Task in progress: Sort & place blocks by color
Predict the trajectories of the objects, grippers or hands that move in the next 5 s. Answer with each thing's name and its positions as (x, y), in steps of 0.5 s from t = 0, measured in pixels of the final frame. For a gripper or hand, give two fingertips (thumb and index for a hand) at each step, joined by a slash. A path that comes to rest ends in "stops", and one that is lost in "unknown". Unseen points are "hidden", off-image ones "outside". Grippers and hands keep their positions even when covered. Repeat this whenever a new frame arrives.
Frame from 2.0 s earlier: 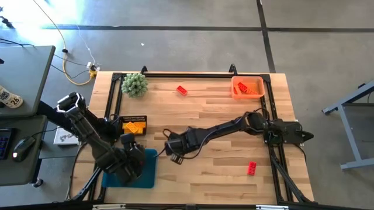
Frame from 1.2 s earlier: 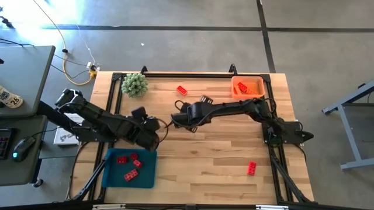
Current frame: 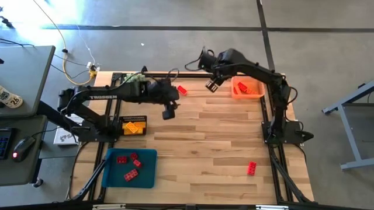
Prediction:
operator's hand: outside outside (147, 207)/(150, 199) (147, 200)/(153, 189) (151, 202)/(158, 190) (151, 204)/(157, 192) (152, 206)/(157, 195) (151, 208)/(154, 199) (151, 209)/(154, 201) outside outside
robot's left gripper: (178, 97)/(179, 105) (181, 81)/(183, 89) (185, 76)/(187, 83) (186, 75)/(187, 82) (185, 82)/(186, 89) (184, 83)/(185, 89) (184, 84)/(186, 89) (185, 88)/(185, 88) (184, 91)/(184, 91) (188, 98)/(188, 98) (188, 101)/(188, 101)
robot's right gripper: (219, 79)/(222, 76) (226, 72)/(230, 69) (231, 68)/(234, 66) (233, 67)/(236, 64) (232, 67)/(236, 65) (229, 69)/(233, 67) stops

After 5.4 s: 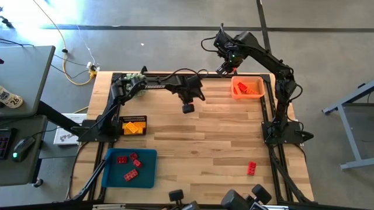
operator's hand: outside outside (167, 205)/(165, 195) (171, 205)/(170, 196) (174, 206)/(176, 198) (176, 203)/(175, 195) (173, 203)/(175, 193) (175, 204)/(177, 195) (176, 204)/(178, 195) (177, 205)/(179, 195) (175, 205)/(176, 195)
robot's left gripper: (190, 101)/(190, 101) (189, 93)/(189, 94) (187, 89)/(186, 95) (189, 93)/(185, 98) (191, 97)/(187, 101) (193, 90)/(189, 95) (190, 88)/(186, 93) (190, 94)/(184, 98) (188, 98)/(182, 101) (189, 96)/(183, 99) (188, 93)/(183, 96)

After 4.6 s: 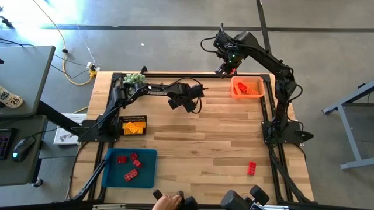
red-orange toy brick: (233, 69) (233, 69) (236, 66) (245, 64) (253, 80) (254, 83) (254, 86) stops
operator's hand: (177, 205)/(179, 195) (175, 205)/(175, 195) (167, 207)/(167, 198) (163, 208)/(162, 198) outside outside outside outside outside outside outside
robot's left gripper: (189, 95)/(184, 98) (188, 91)/(182, 94) (182, 88)/(178, 93) (181, 81)/(179, 87) (180, 79)/(181, 86) (175, 79)/(177, 85) (175, 76)/(180, 80) (177, 78)/(183, 81) (179, 81)/(185, 83) (181, 88)/(187, 88) (184, 93)/(191, 92)
robot's right gripper: (227, 72)/(230, 69) (227, 72)/(230, 69) (233, 67)/(237, 64) (241, 65)/(245, 64) (252, 85)/(256, 83) (249, 89)/(254, 86) (250, 93)/(257, 90) (239, 93)/(246, 92) (232, 99)/(239, 98) (230, 93)/(236, 90) (229, 92)/(234, 88)

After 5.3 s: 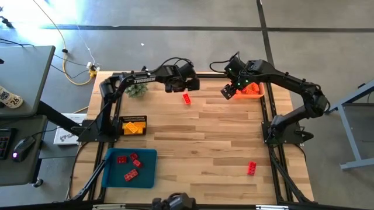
red-orange toy brick: (186, 99) (186, 99) (186, 99) (186, 99) (181, 99) (179, 99) (179, 100) (179, 100) (180, 101) (191, 101) (207, 92)
robot's left gripper: (184, 90)/(190, 90) (188, 96)/(195, 95) (187, 96)/(193, 95) (187, 100)/(193, 99) (177, 100)/(183, 101) (176, 95)/(183, 96) (176, 99)/(182, 99) (175, 100)/(181, 101) (177, 100)/(180, 101) (190, 102)/(192, 103) (210, 93)/(211, 94)
robot's right gripper: (227, 91)/(233, 87) (227, 91)/(232, 86) (227, 91)/(232, 86) (227, 91)/(232, 87) (227, 91)/(232, 87) (227, 91)/(232, 86) (227, 91)/(232, 86) (227, 91)/(232, 86) (226, 91)/(232, 86) (222, 98)/(227, 94) (217, 106)/(222, 104)

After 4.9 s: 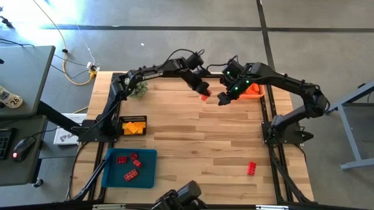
red-orange toy brick: (206, 95) (211, 79) (216, 64) (219, 66) (220, 68) (222, 73) (232, 79) (238, 84) (237, 86) (237, 88) (238, 90)
robot's left gripper: (207, 96)/(208, 97) (216, 82)/(216, 82) (219, 64)/(218, 64) (222, 68)/(222, 67) (223, 69)/(222, 69) (224, 70)/(222, 71) (224, 63)/(222, 64) (222, 62)/(220, 62) (220, 75)/(217, 74) (216, 69)/(212, 69) (209, 59)/(205, 59)
robot's right gripper: (219, 105)/(224, 102) (207, 103)/(212, 100) (212, 79)/(217, 77) (211, 73)/(216, 71) (212, 74)/(214, 73) (215, 79)/(217, 78) (227, 85)/(229, 84) (243, 81)/(246, 80) (244, 82)/(247, 81) (245, 87)/(247, 86) (243, 90)/(246, 89)

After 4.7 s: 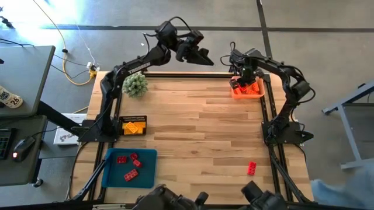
robot's left gripper: (213, 66)/(209, 66) (208, 57)/(204, 57) (210, 59)/(208, 58) (217, 47)/(217, 46) (216, 33)/(216, 33) (208, 36)/(208, 36) (184, 39)/(184, 39) (167, 48)/(167, 48) (160, 58)/(160, 58) (161, 63)/(161, 63) (161, 66)/(161, 66)
robot's right gripper: (245, 88)/(247, 87) (243, 90)/(247, 89) (246, 91)/(252, 89) (241, 81)/(246, 79) (239, 78)/(244, 76) (238, 85)/(243, 83) (228, 95)/(233, 94) (221, 107)/(227, 106) (219, 119)/(224, 117) (221, 134)/(228, 132) (228, 145)/(237, 144)

